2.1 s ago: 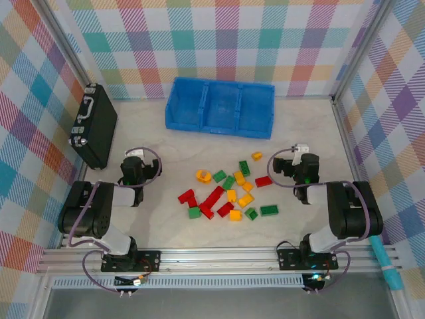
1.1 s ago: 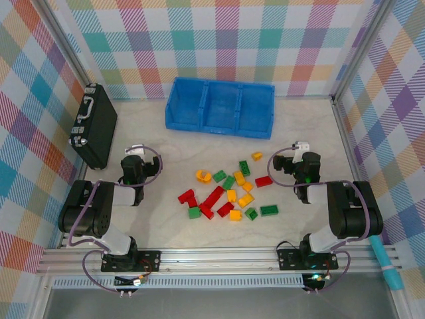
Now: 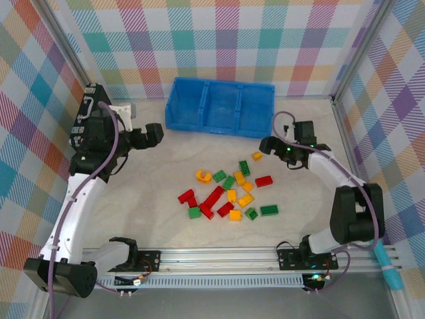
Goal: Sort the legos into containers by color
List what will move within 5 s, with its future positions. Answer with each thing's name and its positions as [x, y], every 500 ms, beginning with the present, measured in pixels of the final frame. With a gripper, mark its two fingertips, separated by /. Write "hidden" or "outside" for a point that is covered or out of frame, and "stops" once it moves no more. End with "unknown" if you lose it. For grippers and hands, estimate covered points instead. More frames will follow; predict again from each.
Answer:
small yellow brick: [256, 156] [256, 156] [257, 156] [259, 157] hidden hidden hidden hidden [246, 117] hidden hidden
green rectangular brick: [244, 168] [244, 168] [244, 168] [244, 168] [244, 168] [244, 168] [244, 168] [244, 168] [244, 168] [241, 152] [236, 132]
robot's left gripper: [135, 130]/[159, 128] [140, 135]/[164, 135] [143, 136]/[167, 136] [145, 137]/[169, 137] [145, 137]/[169, 137] [145, 137]/[169, 137] [145, 139]/[169, 140] [144, 138]/[168, 139] [146, 137]/[170, 139] stops
robot's right gripper: [261, 147]/[279, 154] [246, 150]/[264, 153] [250, 152]/[266, 154] [253, 155]/[265, 157] [256, 155]/[264, 156] [255, 116]/[263, 117] [246, 116]/[259, 115] [250, 122]/[265, 122] [236, 161]/[249, 160] [239, 163]/[248, 162] [229, 123]/[235, 122]

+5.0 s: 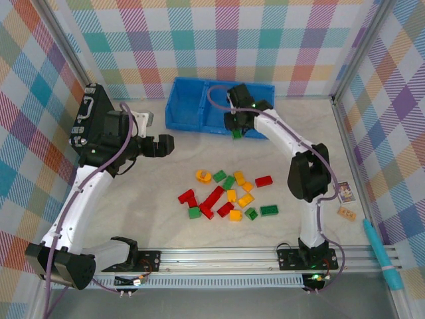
green rectangular brick: [236, 132] [222, 123] [216, 117] stops
red rectangular brick: [186, 196] [186, 196] [186, 196] hidden hidden hidden hidden hidden [191, 110] [195, 105] [195, 105]
robot's left gripper: [147, 140]/[171, 142] [149, 143]/[172, 144] [157, 182]/[180, 177] [167, 201]/[189, 192] [174, 203]/[195, 193] [178, 200]/[191, 194] [181, 162]/[196, 156] [177, 122]/[190, 115] [178, 113]/[191, 105] [180, 104]/[194, 96] [175, 96]/[191, 90]
robot's right gripper: [229, 125]/[236, 123] [213, 111]/[220, 109] [211, 112]/[223, 108] [220, 111]/[235, 106] [223, 123]/[238, 118] [226, 129]/[241, 124] [242, 151]/[258, 148] [254, 175]/[269, 176] [269, 205]/[287, 213] [272, 210]/[287, 224] [270, 206]/[282, 222]

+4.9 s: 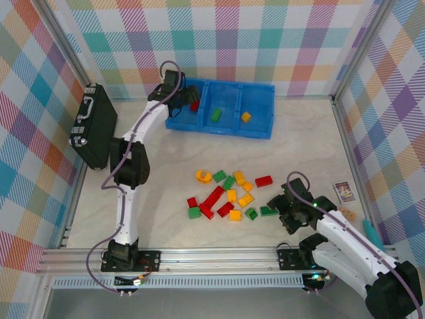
green rectangular brick: [269, 210] [269, 210] [270, 214] [258, 176] [247, 152] [236, 135] [224, 119] stops
robot's left gripper: [177, 100]/[193, 94] [155, 87]/[175, 81] [128, 102]/[151, 95] [110, 138]/[137, 133] [114, 166]/[141, 164] [137, 196]/[158, 188] [164, 212]/[183, 203] [182, 214]/[201, 207] [182, 213]/[201, 211] [183, 215]/[201, 213] [187, 216]/[200, 215]
robot's right gripper: [271, 208]/[283, 224] [267, 205]/[278, 220] [268, 209]/[278, 220] [262, 192]/[268, 196] [237, 113]/[244, 113] [218, 95]/[224, 94] [212, 106]/[223, 104] [211, 108]/[224, 104] [214, 98]/[228, 93] [216, 100]/[230, 94] [217, 99]/[232, 94]

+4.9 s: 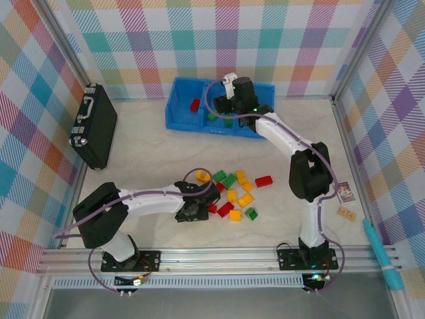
robot's left gripper: [186, 216]/[201, 215] [186, 216]/[196, 216] [197, 185]/[207, 185] [212, 129]/[223, 128] [215, 119]/[224, 117] [216, 114]/[227, 109] [200, 78]/[214, 74] [147, 106]/[167, 106] [131, 132]/[153, 133] [130, 133]/[152, 135] [129, 136]/[152, 138]
robot's right gripper: [217, 99]/[232, 93] [223, 106]/[238, 100] [248, 134]/[265, 131] [253, 173]/[269, 174] [254, 183]/[268, 186] [253, 185]/[267, 189] [242, 175]/[257, 174] [234, 179]/[249, 175] [232, 176]/[246, 171] [238, 184]/[250, 179] [238, 182]/[248, 179]

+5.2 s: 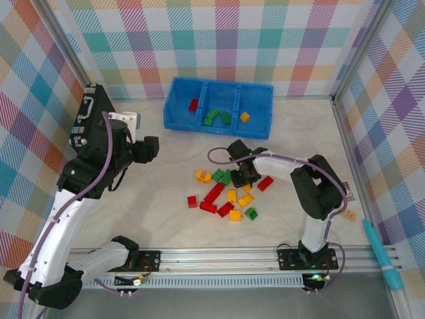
yellow rounded piece: [203, 176] [203, 176] [203, 176] [203, 176] [204, 176] [205, 174] [205, 173] [203, 164] [200, 160] stops
robot's left gripper: [130, 138]/[152, 139] [142, 164]/[162, 162] [159, 182]/[176, 174] [176, 184]/[191, 175] [191, 180]/[206, 170] [199, 179]/[209, 171] [202, 177]/[209, 172] [199, 159]/[206, 153] [193, 162]/[199, 155] stops
robot's right gripper: [239, 182]/[246, 179] [241, 175]/[247, 173] [245, 126]/[251, 125] [248, 114]/[257, 113] [242, 114]/[254, 112] [243, 113]/[256, 111] [242, 133]/[255, 131] [225, 159]/[235, 157] [204, 168]/[213, 165] [198, 169]/[207, 166] [196, 167]/[203, 164]

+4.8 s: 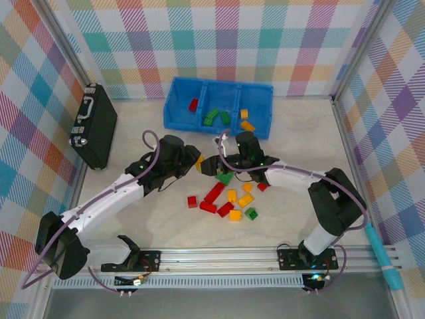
yellow rounded piece: [199, 161] [198, 163] [199, 163] [217, 139] [234, 119] [243, 115] [248, 114] hidden [260, 122] stops
small red brick: [192, 202] [192, 202] [192, 202] [192, 202] [192, 202] [193, 202] [194, 202] [195, 202] [195, 187] [193, 154] [192, 120]
robot's left gripper: [192, 161]/[197, 154] [190, 163]/[196, 157] [191, 163]/[196, 157] [177, 166]/[189, 154] [163, 188]/[177, 178] [175, 201]/[190, 194] [184, 202]/[198, 196] [191, 203]/[198, 200] [191, 175]/[198, 172] [183, 112]/[189, 107] [184, 114]/[192, 106]
robot's right gripper: [197, 168]/[205, 166] [196, 165]/[203, 163] [196, 165]/[199, 164] [205, 161]/[209, 161] [234, 117]/[240, 116] [244, 116]/[251, 116] [249, 117]/[257, 116] [244, 115]/[257, 113] [252, 113]/[268, 111] [260, 160]/[277, 162] [261, 170]/[277, 175]

